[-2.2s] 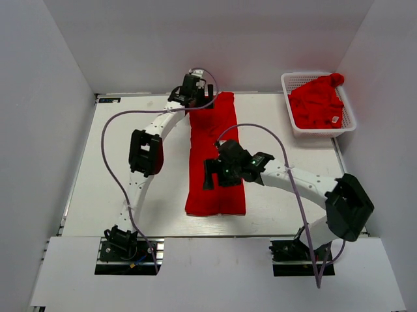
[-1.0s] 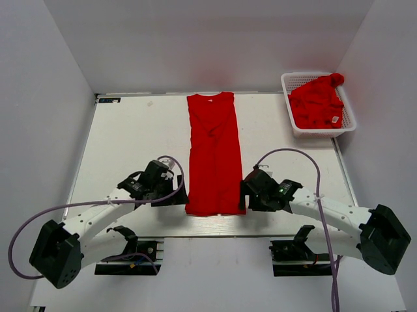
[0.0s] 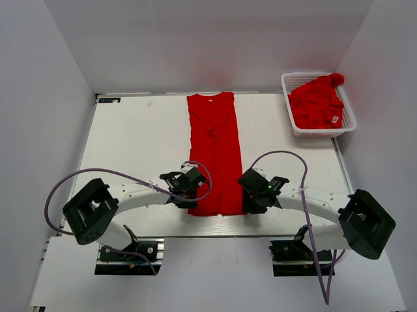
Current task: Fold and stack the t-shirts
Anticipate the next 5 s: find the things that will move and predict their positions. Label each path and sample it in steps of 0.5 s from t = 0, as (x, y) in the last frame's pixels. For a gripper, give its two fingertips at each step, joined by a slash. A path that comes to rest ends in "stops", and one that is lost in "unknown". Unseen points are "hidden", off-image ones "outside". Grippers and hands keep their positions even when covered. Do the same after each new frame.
red t-shirt: (214, 157) (211, 164) (210, 159) (209, 151) (208, 145) (208, 142) stops
robot's left gripper: (190, 207)/(193, 207) (189, 220)/(189, 220) (191, 207)/(191, 207) (185, 183)/(185, 183) (184, 162)/(184, 162) (185, 148)/(185, 148) (182, 145)/(182, 145) (179, 143)/(183, 142) (161, 137)/(180, 132) (156, 167)/(176, 160) (154, 172)/(174, 166)
robot's right gripper: (243, 211)/(250, 211) (240, 211)/(240, 211) (241, 204)/(241, 204) (238, 179)/(238, 179) (236, 159)/(236, 159) (236, 151)/(236, 151) (235, 146)/(235, 146) (234, 142)/(235, 142) (222, 140)/(239, 136) (194, 161)/(208, 154) (189, 156)/(203, 150)

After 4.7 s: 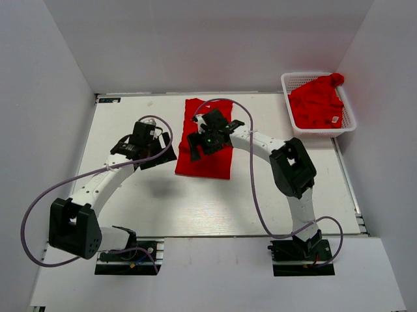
red t-shirt: (206, 140) (206, 140) (206, 140) (206, 140) (206, 140) (206, 140) (206, 140) (206, 140) (206, 140) (205, 142) (203, 152)
robot's left gripper: (156, 164)/(175, 158) (153, 173)/(173, 167) (151, 174)/(171, 169) (150, 177)/(170, 171) (149, 177)/(169, 171) (148, 179)/(168, 174) (153, 176)/(173, 171) (161, 173)/(179, 170) (167, 170)/(182, 167) (180, 170)/(183, 169) (175, 183)/(175, 183)
robot's right gripper: (191, 160)/(206, 153) (190, 154)/(205, 148) (197, 132)/(214, 128) (195, 141)/(211, 134) (184, 165)/(198, 156) (192, 142)/(208, 136) (207, 146)/(225, 142) (225, 170)/(244, 171) (225, 172)/(242, 174) (227, 176)/(230, 176) (237, 183)/(237, 183)

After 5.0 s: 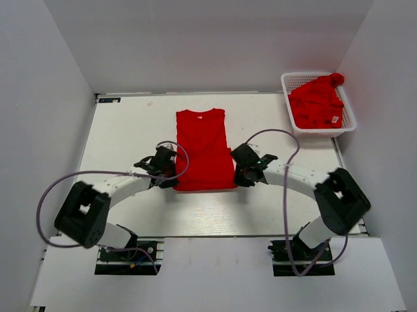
red t-shirt: (203, 152) (203, 157) (201, 152) (200, 148) (199, 144) (199, 141) (199, 141) (199, 141) (199, 140) (197, 140) (171, 134)
robot's left gripper: (175, 183)/(175, 183) (176, 172)/(176, 172) (171, 149)/(171, 149) (169, 134)/(169, 134) (173, 125)/(173, 125) (166, 113)/(184, 108) (167, 119)/(185, 116) (173, 137)/(189, 136) (172, 139)/(188, 138) (175, 140)/(179, 139) (151, 129)/(151, 129)
robot's right gripper: (237, 183)/(237, 183) (240, 178)/(240, 178) (234, 147)/(234, 147) (229, 133)/(229, 133) (228, 128)/(228, 128) (217, 111)/(233, 114) (220, 119)/(236, 120) (210, 140)/(224, 141) (211, 132)/(225, 133) (230, 119)/(248, 119) (252, 130)/(273, 131)

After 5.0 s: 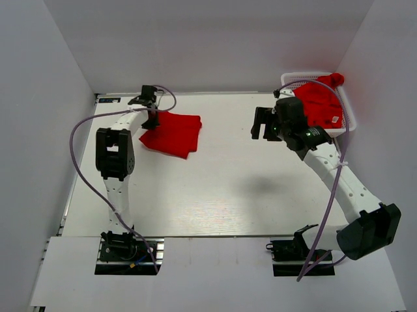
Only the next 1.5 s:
red t-shirt: (172, 134) (137, 120) (127, 114) (126, 114)
robot's left gripper: (151, 129)/(151, 129) (108, 113)/(108, 113) (94, 104)/(106, 102) (92, 98)/(111, 94)
robot's right gripper: (252, 130)/(273, 131) (255, 125)/(276, 126) (253, 120)/(274, 122) (250, 124)/(271, 126)

